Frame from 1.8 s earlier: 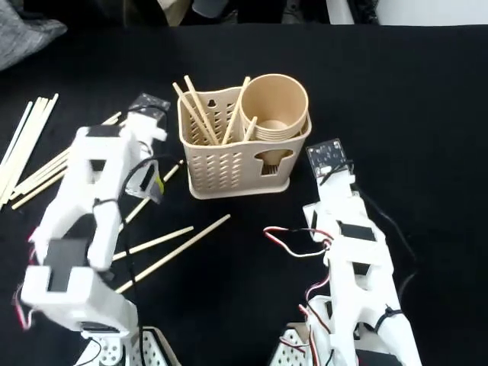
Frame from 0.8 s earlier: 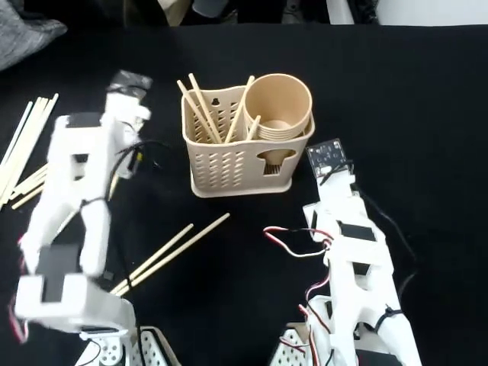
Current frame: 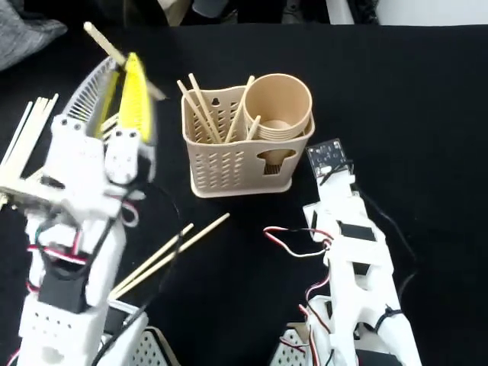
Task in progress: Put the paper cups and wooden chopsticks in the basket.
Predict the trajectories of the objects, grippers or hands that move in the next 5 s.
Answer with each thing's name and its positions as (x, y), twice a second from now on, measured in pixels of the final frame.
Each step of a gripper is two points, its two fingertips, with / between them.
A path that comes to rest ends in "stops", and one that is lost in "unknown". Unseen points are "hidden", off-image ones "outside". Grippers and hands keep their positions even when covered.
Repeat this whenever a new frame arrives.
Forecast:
wooden chopstick: (124, 61) (201, 79) (236, 113) stops
wooden chopstick: (148, 262) (148, 262) (148, 262) (148, 262) (148, 262) (149, 263) (149, 261) (148, 261) (147, 262) (141, 262) (133, 207)
wooden chopstick: (170, 257) (170, 257) (170, 257) (170, 257) (170, 257) (169, 256) (166, 252) (167, 252) (171, 256) (181, 264) (183, 266)
left gripper: (115, 56)/(133, 53) (196, 77)/(210, 79) (166, 130)/(198, 130) (135, 217)/(165, 224) (148, 255)/(172, 266) (156, 259)/(170, 269) (155, 255)/(163, 263) (147, 253)/(159, 261) (139, 252)/(155, 261) (144, 252)/(154, 258) (130, 201)/(142, 205)

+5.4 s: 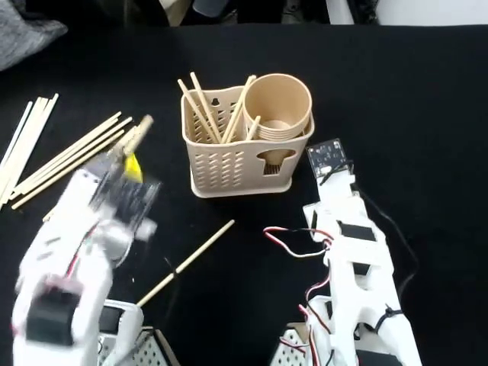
wooden chopstick: (126, 151) (151, 84) (200, 71) (232, 111) stops
wooden chopstick: (183, 266) (183, 266) (183, 266) (183, 266) (183, 266) (183, 266) (181, 265) (179, 265) hidden (110, 132) (102, 67)
left gripper: (116, 149)/(130, 152) (142, 71)/(155, 74) (178, 54)/(196, 54) (183, 118)/(217, 118) (164, 227)/(194, 239) (175, 253)/(201, 266) (175, 257)/(193, 267) (175, 261)/(185, 268) (141, 222)/(151, 227) (106, 131)/(119, 132) (93, 69)/(112, 65)

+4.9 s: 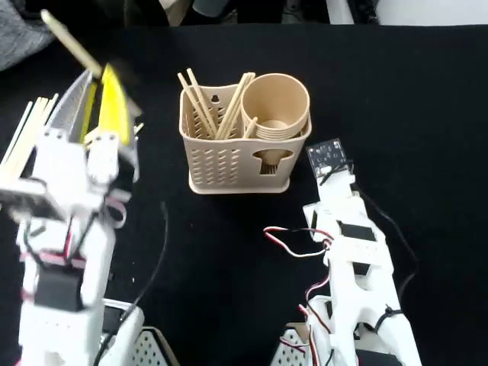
wooden chopstick: (91, 64) (145, 80) (198, 97) (230, 107) stops
wooden chopstick: (71, 159) (71, 159) (71, 159) (71, 159) (71, 159) (71, 159) (71, 159) (71, 156) (79, 144) (89, 135) (103, 129)
wooden chopstick: (69, 169) (69, 169) (69, 169) (69, 169) (69, 169) (69, 169) (69, 169) (66, 167) (75, 151) (86, 140) (100, 136)
wooden chopstick: (66, 156) (66, 156) (66, 156) (66, 156) (66, 156) (66, 156) (66, 156) (67, 154) (73, 148) (85, 152) (106, 169)
left gripper: (91, 69)/(108, 64) (103, 71)/(129, 66) (116, 73)/(149, 69) (74, 94)/(106, 89) (7, 130)/(32, 127) (24, 149)/(55, 149) (67, 139)/(88, 152) (84, 136)/(95, 146) (81, 130)/(91, 137) (85, 123)/(95, 127) (99, 115)/(109, 117)

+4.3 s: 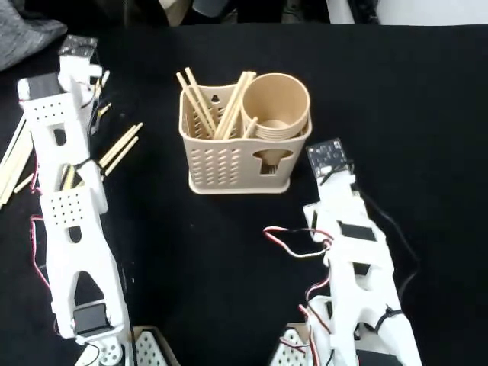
wooden chopstick: (84, 137) (98, 131) (112, 125) (115, 113) (89, 88) (155, 76) (206, 60) (204, 55) (211, 84) (220, 104) (221, 103)
wooden chopstick: (80, 142) (94, 137) (108, 133) (113, 123) (88, 98) (153, 86) (203, 66) (202, 59) (215, 86) (226, 105) (227, 105)
wooden chopstick: (76, 145) (98, 162) (119, 179) (141, 190) (158, 180) (159, 181) (159, 181) (159, 181) (159, 181) (159, 181) (154, 180)
left gripper: (79, 127)/(89, 131) (93, 118)/(104, 121) (107, 110)/(118, 112) (111, 100)/(123, 100) (83, 92)/(100, 89) (147, 83)/(166, 81) (198, 58)/(214, 59) (195, 33)/(210, 33) (184, 51)/(212, 53) (134, 92)/(169, 93) (115, 121)/(142, 122)

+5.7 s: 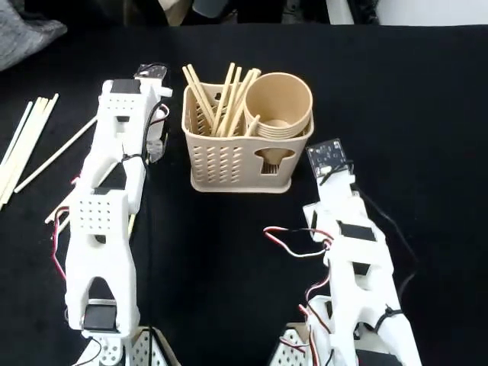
wooden chopstick: (143, 179) (131, 179) (117, 174) (122, 101) (149, 65) (181, 81) (214, 96) (233, 106) stops
wooden chopstick: (97, 172) (97, 172) (97, 172) (97, 172) (97, 172) (97, 172) (97, 172) (97, 172) (97, 173) (100, 175) (106, 159)
left gripper: (143, 155)/(155, 158) (131, 151)/(141, 153) (114, 137)/(124, 138) (114, 91)/(127, 91) (137, 52)/(153, 51) (116, 72)/(139, 71) (95, 92)/(126, 92) (89, 125)/(120, 129) (104, 154)/(121, 163) (111, 155)/(119, 160) (120, 138)/(130, 143)

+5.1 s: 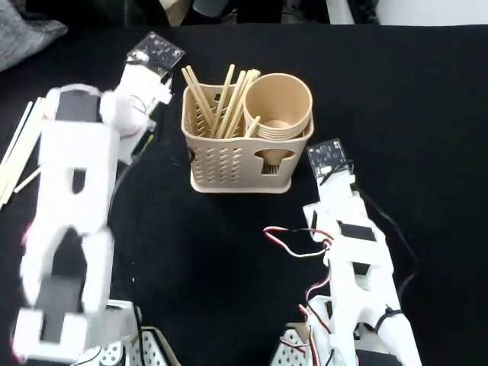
wooden chopstick: (107, 156) (115, 106) (150, 79) (194, 91) (233, 106) stops
left gripper: (122, 134)/(132, 140) (114, 100)/(126, 103) (143, 76)/(156, 75) (164, 82)/(192, 82) (133, 102)/(173, 108) (113, 141)/(142, 149) (108, 158)/(123, 165) (108, 156)/(117, 163) (109, 159)/(126, 166) (110, 158)/(131, 166) (116, 156)/(133, 163)

